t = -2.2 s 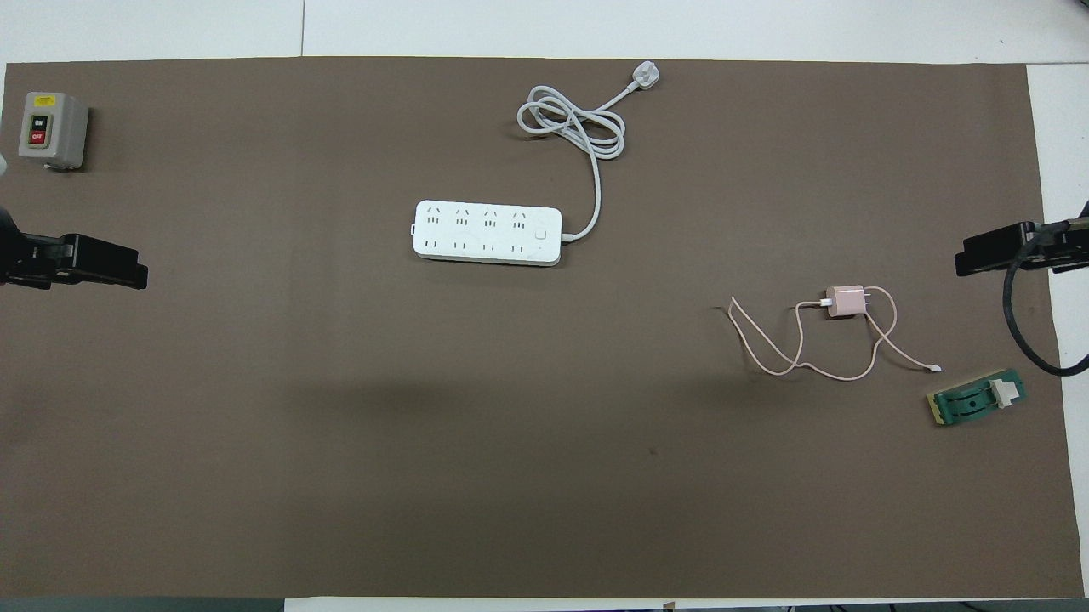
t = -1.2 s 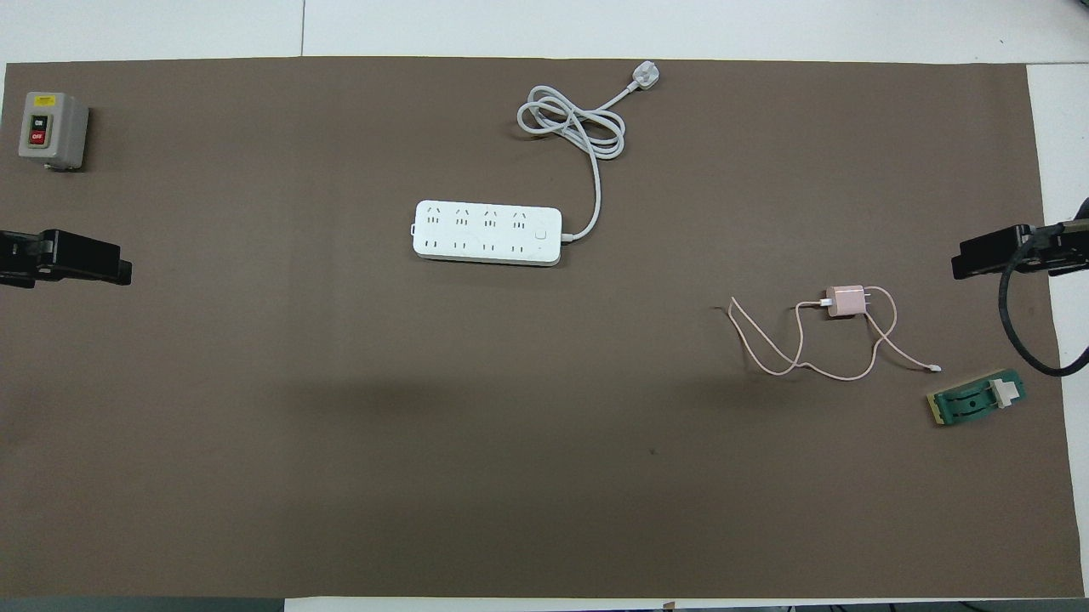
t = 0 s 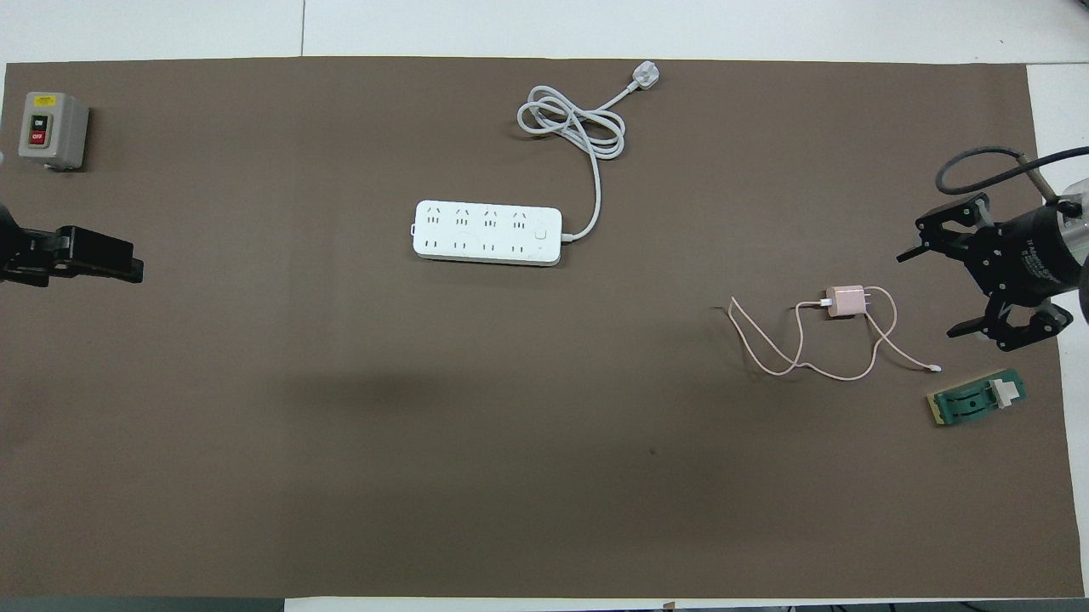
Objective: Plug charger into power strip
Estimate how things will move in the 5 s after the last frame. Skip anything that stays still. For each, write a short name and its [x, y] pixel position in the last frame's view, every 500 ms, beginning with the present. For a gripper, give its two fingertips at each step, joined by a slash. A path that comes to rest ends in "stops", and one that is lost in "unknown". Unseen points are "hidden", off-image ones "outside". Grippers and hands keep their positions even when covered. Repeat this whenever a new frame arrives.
robot's left gripper: [132, 271]/[43, 276] [165, 254]/[83, 291] [211, 231]/[155, 293] [264, 186]/[222, 251] [291, 148]/[257, 208] [355, 130]/[329, 168] [393, 165]/[387, 186] [395, 238]/[404, 242] [460, 273]/[471, 279] [461, 290]/[472, 297] [464, 288]/[476, 297]
robot's right gripper: [950, 327]/[904, 259] [904, 330]/[882, 260] [883, 308]/[864, 245] [879, 315]/[859, 257] [866, 328]/[848, 271] [860, 333]/[843, 276] [856, 337]/[840, 280] [862, 338]/[847, 281] [854, 335]/[842, 290] [851, 326]/[844, 298] [843, 312]/[836, 283]

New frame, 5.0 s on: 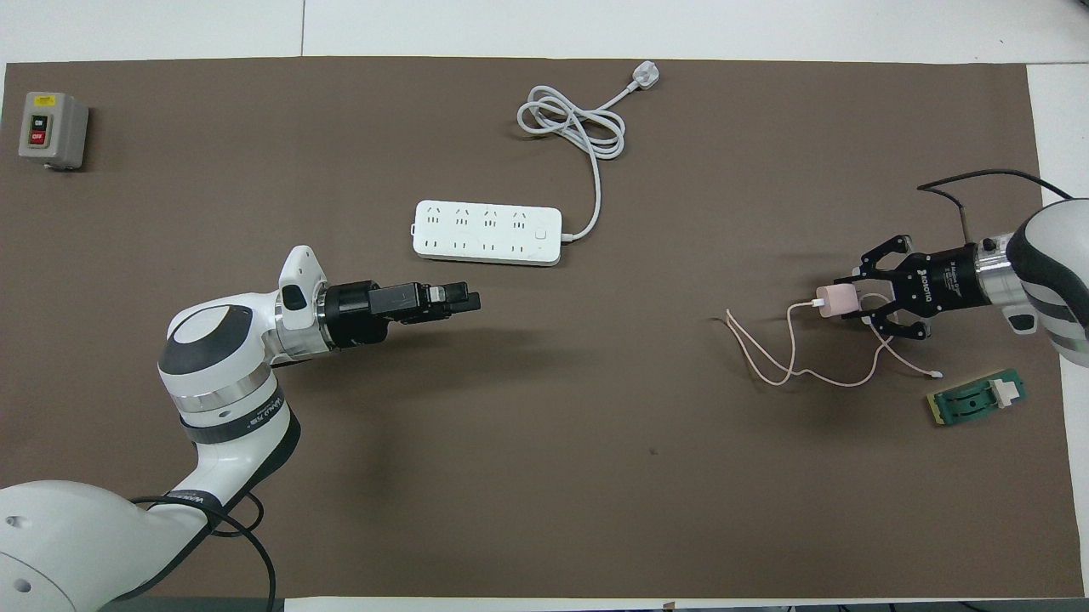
pink charger with cable: [837, 301] [793, 279] [717, 262] [619, 263] [557, 280] [525, 299] [507, 305] [503, 298] [498, 295] stops
robot's left gripper: [464, 289]/[476, 298] [467, 285]/[479, 297] [467, 284]/[479, 297] [466, 280]/[477, 292] [465, 274]/[475, 286] [472, 273]/[479, 285] [489, 271]/[493, 283] [487, 276]/[489, 286] [485, 286]/[486, 295] [492, 288]/[492, 296] [500, 290]/[498, 295]
robot's right gripper: [842, 314]/[836, 285] [806, 295]/[800, 262] [722, 281]/[718, 246] [624, 280]/[623, 245] [562, 302]/[562, 267] [530, 321]/[530, 286] [520, 321]/[521, 286] [514, 315]/[516, 281] [507, 312]/[508, 277] stops

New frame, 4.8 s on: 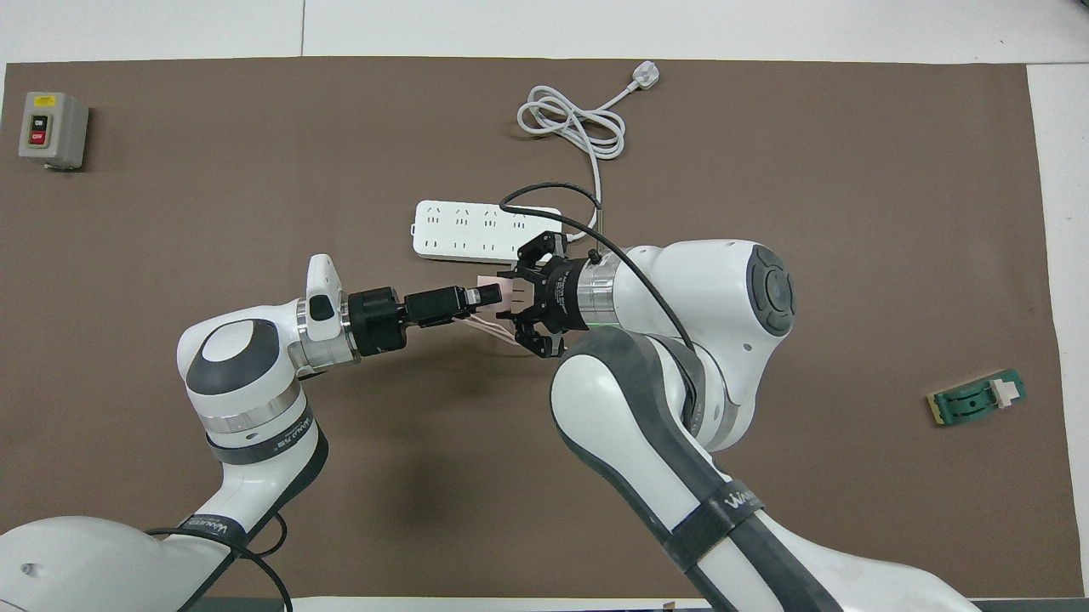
pink charger with cable: [495, 294] [495, 294] [495, 294] [495, 294] [457, 262] [412, 236] [340, 212] [325, 211] [310, 210] [302, 212] [305, 220]
robot's left gripper: [497, 289]/[495, 296] [502, 289]/[500, 294] [506, 291]/[504, 293] [505, 290]/[503, 292] [462, 254]/[462, 258] [423, 227]/[423, 232] [342, 209]/[333, 216] [322, 205]/[310, 213] stops
robot's right gripper: [506, 311]/[507, 276] [506, 311]/[507, 277] [507, 311]/[508, 277] [506, 311]/[507, 277] [508, 322]/[509, 259] [546, 314]/[544, 245] [660, 298]/[637, 231] [796, 296]/[748, 238] [892, 311]/[820, 274] [898, 326]/[826, 290] [928, 315]/[854, 279]

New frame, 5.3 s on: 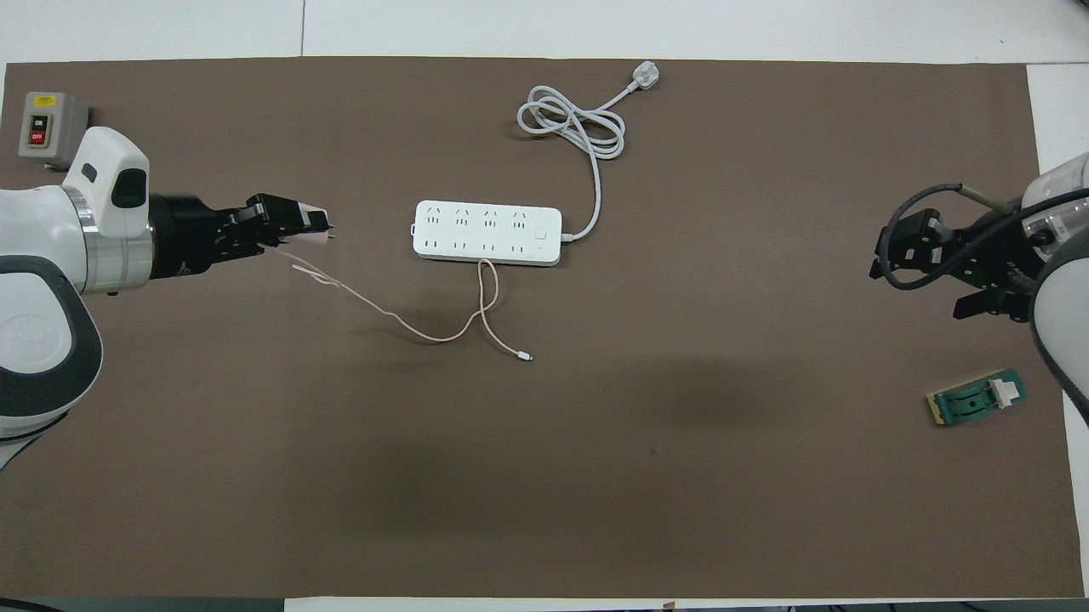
pink charger with cable: [306, 224] [305, 230] [304, 235] [298, 240] [293, 242] [292, 244] [251, 209] [210, 180] [214, 184] [223, 180] [244, 182]
robot's left gripper: [318, 210]/[304, 219] [322, 225]/[307, 234] [322, 225]/[307, 234] [319, 233]/[302, 242] [315, 236]/[298, 244] [315, 236]/[298, 244] [282, 226]/[261, 233] [225, 171]/[200, 179] [227, 176]/[203, 190] [233, 166]/[217, 190] [246, 175]/[241, 201]
robot's right gripper: [955, 307]/[879, 270] [962, 299]/[882, 267] [981, 288]/[899, 271] [994, 260]/[913, 253] [1019, 258]/[935, 250] [1012, 246]/[922, 247] stops

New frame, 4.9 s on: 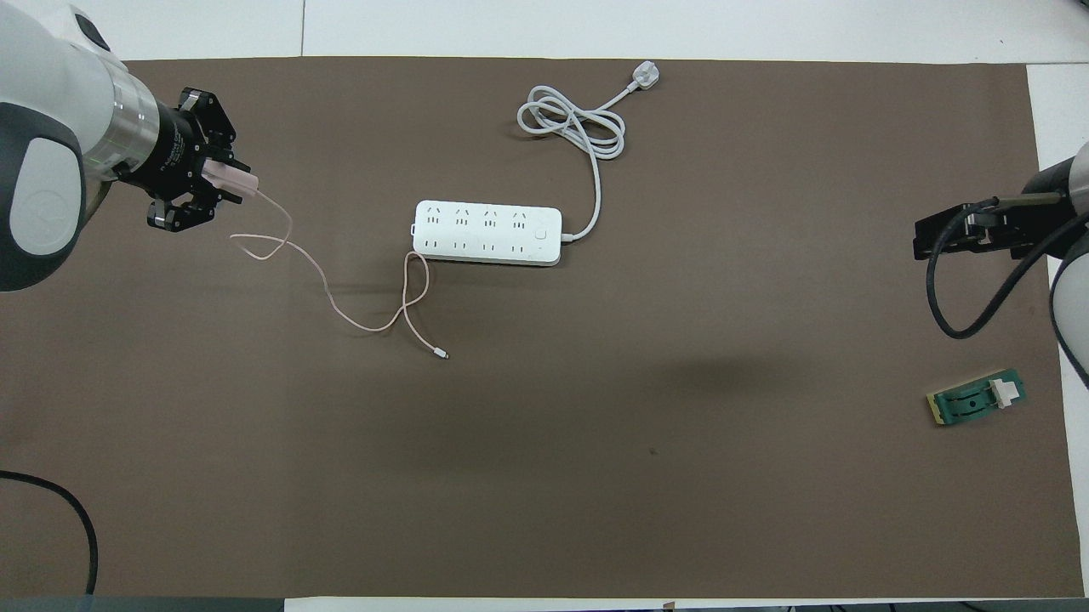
pink charger with cable: [230, 177] [296, 198] [363, 223] hidden hidden hidden [294, 274] [231, 328] hidden [299, 333] hidden
robot's left gripper: [239, 170]/[232, 197] [297, 189]/[294, 214] [355, 216]/[355, 239] [400, 228]/[401, 250] [404, 234]/[405, 254] [386, 265]/[376, 284] [290, 266]/[273, 285] [245, 362]/[221, 379] [286, 457]/[261, 474] [298, 305]/[283, 324] [312, 250]/[305, 271]

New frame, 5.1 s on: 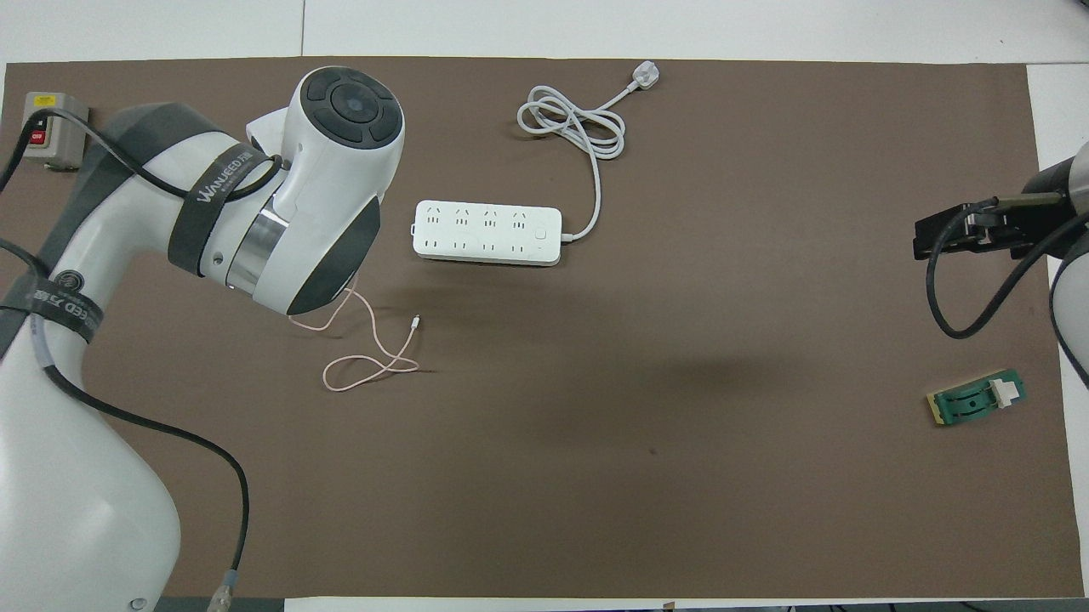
robot's left gripper: [314, 244]/[308, 266] [314, 220]/[313, 243] [333, 190]/[336, 214] [398, 199]/[398, 223] [441, 229]/[439, 250] [440, 231]/[436, 251] [440, 239]/[434, 258] [419, 232]/[412, 251] [425, 231]/[420, 251] stops

